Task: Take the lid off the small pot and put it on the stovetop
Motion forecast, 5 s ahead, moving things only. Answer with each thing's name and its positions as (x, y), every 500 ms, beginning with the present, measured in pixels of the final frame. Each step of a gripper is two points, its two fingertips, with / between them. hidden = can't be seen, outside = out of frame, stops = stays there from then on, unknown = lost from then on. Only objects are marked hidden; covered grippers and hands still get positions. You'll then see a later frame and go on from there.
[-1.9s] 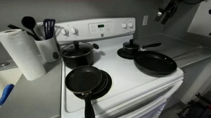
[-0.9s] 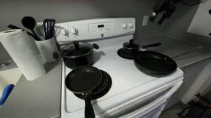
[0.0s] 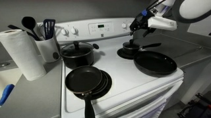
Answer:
gripper: (143, 35)/(131, 34) (143, 33)/(131, 32) (145, 25)/(132, 27) (141, 31)/(129, 35) (140, 32)/(128, 36) (143, 41)/(132, 44) (139, 39)/(128, 40) (138, 40)/(128, 39) (138, 40)/(128, 40) (139, 42)/(129, 42) (138, 43)/(128, 42)

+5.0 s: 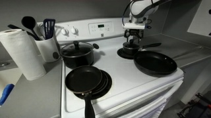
small glass lid with black knob: (131, 44) (131, 44) (130, 44) (130, 44) (131, 44) (130, 44) (129, 42) (128, 39) (128, 44) (128, 49) (128, 54)
gripper: (138, 43)/(128, 42) (136, 43)/(126, 41) (134, 43)/(127, 42) (132, 42)/(128, 42) (133, 42)/(129, 41) (133, 42)/(129, 41) (131, 40)/(127, 39) (131, 36)/(127, 36) (129, 39)/(125, 39) (127, 46)/(123, 46) (130, 52)/(125, 52)

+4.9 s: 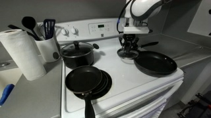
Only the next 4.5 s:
small glass lid with black knob: (128, 53) (128, 58) (128, 63) (123, 66) (119, 68) (120, 68) (123, 68) (125, 68) stops
gripper: (129, 50)/(125, 50) (132, 55)/(126, 55) (131, 58)/(125, 58) (125, 62)/(120, 61) (120, 65)/(115, 64) (121, 64)/(116, 64) (122, 64)/(118, 64) (127, 62)/(117, 63) (126, 49)/(115, 49) (131, 33)/(119, 34)

